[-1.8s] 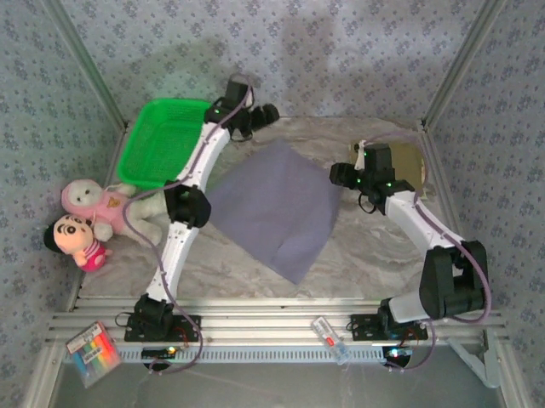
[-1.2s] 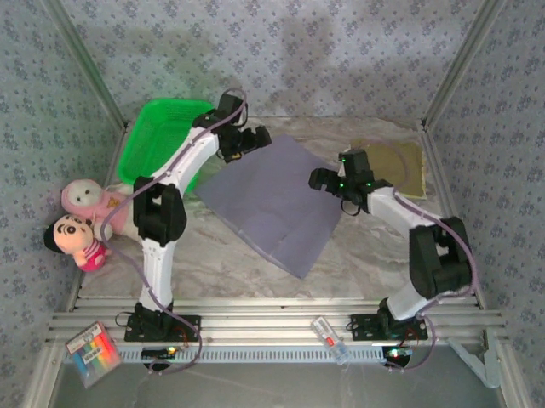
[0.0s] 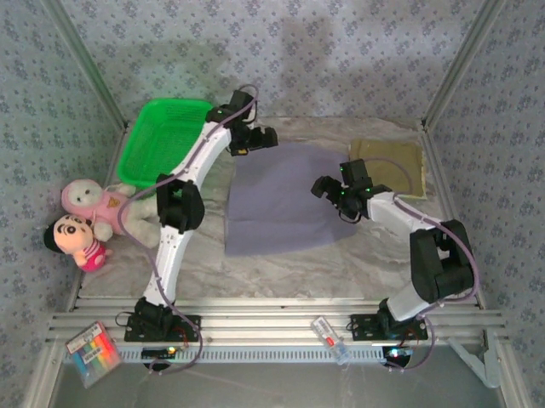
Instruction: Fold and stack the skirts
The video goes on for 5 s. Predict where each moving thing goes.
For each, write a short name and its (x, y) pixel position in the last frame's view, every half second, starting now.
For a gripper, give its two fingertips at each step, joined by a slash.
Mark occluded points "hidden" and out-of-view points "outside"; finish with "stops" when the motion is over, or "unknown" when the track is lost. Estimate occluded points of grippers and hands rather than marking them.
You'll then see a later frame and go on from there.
purple skirt: (288, 198) (285, 195) (282, 193) (279, 191) (275, 190) stops
robot's left gripper: (247, 152)/(273, 146) (251, 176)/(275, 169) (252, 164)/(277, 156) (240, 206)/(263, 193) (228, 221)/(250, 205) (225, 226)/(247, 209) (216, 231)/(240, 216) (199, 237)/(211, 229) (203, 240)/(210, 235) (206, 227)/(207, 226) (206, 219)/(207, 219)
robot's right gripper: (316, 191)/(339, 206) (320, 209)/(345, 223) (329, 215)/(352, 230) (322, 216)/(342, 229) (327, 196)/(342, 209) (324, 226)/(325, 226) (319, 225)/(328, 229) (309, 209)/(336, 218) (310, 208)/(337, 218) (327, 217)/(350, 230) (330, 235)/(336, 238)

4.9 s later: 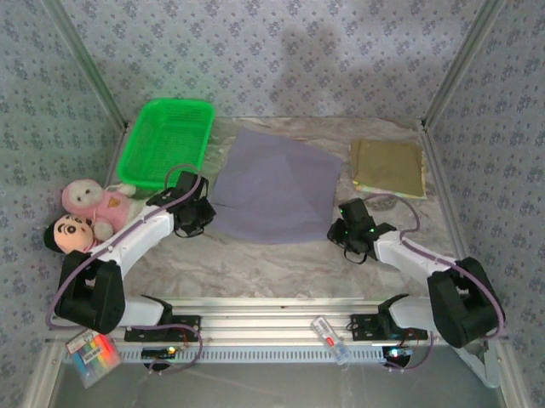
purple skirt: (274, 189) (274, 189) (273, 189) (273, 188) (274, 185) (268, 178) (269, 177) (270, 180) (270, 180) (270, 190) (272, 195)
robot's left gripper: (206, 219)/(207, 219) (207, 219)/(207, 218) (207, 219)/(208, 218) (197, 225)/(198, 224) (198, 187)/(199, 187) (212, 142)/(212, 142) (219, 143)/(220, 143) (226, 152)/(251, 141) (241, 185)/(264, 174) (241, 192)/(263, 178) (237, 183)/(259, 169)
robot's right gripper: (332, 233)/(339, 237) (325, 236)/(331, 239) (320, 234)/(326, 236) (323, 239)/(324, 239) (338, 217)/(339, 217) (341, 175)/(341, 175) (338, 171)/(340, 173) (310, 153)/(330, 169) (289, 177)/(312, 189) (303, 196)/(328, 206) (312, 175)/(334, 188)

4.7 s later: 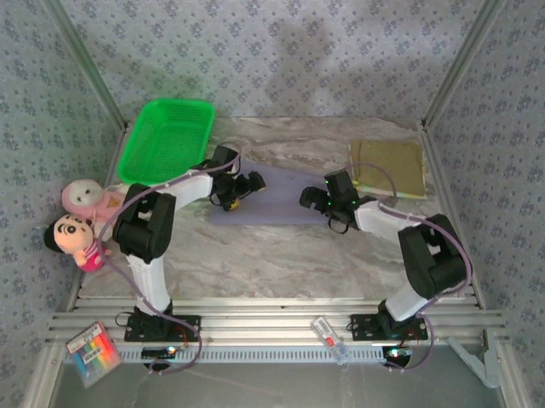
robot's left gripper: (239, 202)/(261, 188) (241, 171)/(262, 157) (236, 176)/(257, 161) (239, 178)/(261, 164) (239, 180)/(260, 165) (240, 178)/(260, 164) (248, 193)/(269, 176) (244, 213)/(265, 196) (248, 205)/(270, 196) (267, 216)/(277, 213) (267, 216)/(277, 212)
robot's right gripper: (306, 198)/(331, 208) (302, 163)/(323, 176) (309, 167)/(329, 183) (278, 164)/(299, 176) (275, 162)/(295, 175) (300, 163)/(318, 178) (292, 181)/(314, 194) (300, 191)/(321, 205) (324, 188)/(343, 205) (329, 200)/(342, 216) (322, 198)/(332, 212)

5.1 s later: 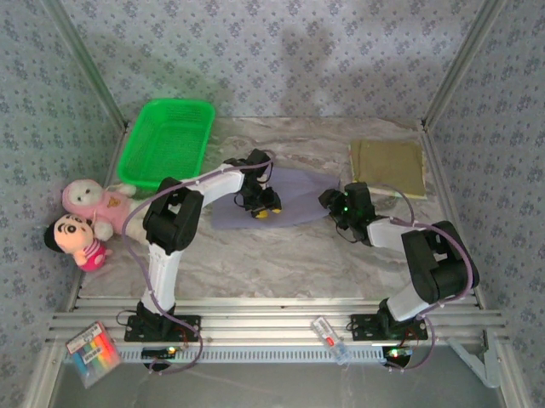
purple skirt: (274, 197) (276, 198) (277, 199) (263, 196) (255, 198) (253, 198) (253, 199) (253, 200) (253, 200) (259, 205) (265, 211)
robot's left gripper: (267, 216)/(277, 212) (265, 215)/(277, 211) (225, 218)/(237, 212) (227, 219)/(237, 214) (227, 218)/(238, 213) (229, 219)/(234, 215) (228, 218)/(234, 215) (220, 197)/(230, 191) (250, 205)/(258, 201) (245, 211)/(254, 209) (241, 192)/(256, 190)
robot's right gripper: (322, 197)/(332, 210) (335, 213)/(336, 214) (337, 210)/(338, 210) (304, 181)/(304, 181) (252, 198)/(252, 197) (244, 196)/(245, 196) (241, 196)/(242, 196) (250, 184)/(257, 184) (270, 173)/(271, 173) (288, 197)/(289, 197) (287, 204)/(298, 207)

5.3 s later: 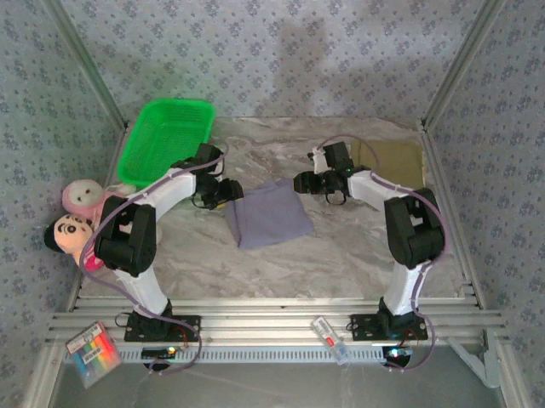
robot's left gripper: (226, 204)/(240, 198) (230, 204)/(244, 197) (235, 207)/(247, 202) (234, 211)/(234, 211) (231, 212)/(232, 212) (247, 213)/(248, 213) (239, 214)/(240, 214) (239, 213)/(240, 213) (233, 191)/(241, 190) (257, 213)/(267, 208) (245, 223)/(260, 215)
robot's right gripper: (295, 186)/(306, 186) (287, 191)/(295, 190) (280, 185)/(280, 185) (273, 179)/(273, 179) (271, 181)/(272, 181) (300, 209)/(301, 209) (282, 184)/(283, 184) (272, 175)/(273, 175) (276, 187)/(276, 187) (276, 186)/(276, 186) (281, 182)/(296, 187)

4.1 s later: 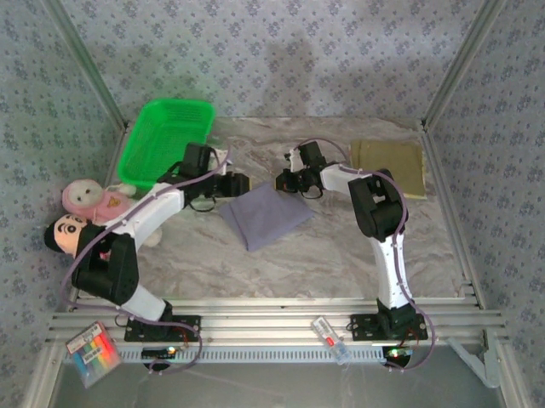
purple skirt: (266, 215) (265, 215) (263, 215) (262, 215) (262, 215) (261, 215) (261, 215) (261, 215) (273, 209) (286, 200) (321, 179)
robot's left gripper: (242, 187)/(251, 186) (251, 222)/(261, 217) (245, 223)/(261, 214) (241, 222)/(266, 211) (241, 223)/(265, 211) (240, 222)/(265, 211) (242, 243)/(266, 231) (236, 229)/(260, 217) (230, 231)/(255, 218) (219, 212)/(245, 199) (205, 202)/(229, 185)
robot's right gripper: (276, 187)/(276, 187) (276, 187)/(276, 187) (284, 179)/(304, 187) (283, 199)/(301, 209) (275, 204)/(285, 211) (282, 209)/(283, 210) (283, 209)/(284, 209) (284, 209)/(285, 209) (285, 208)/(286, 209) (300, 201)/(301, 202) (339, 166)/(340, 166)

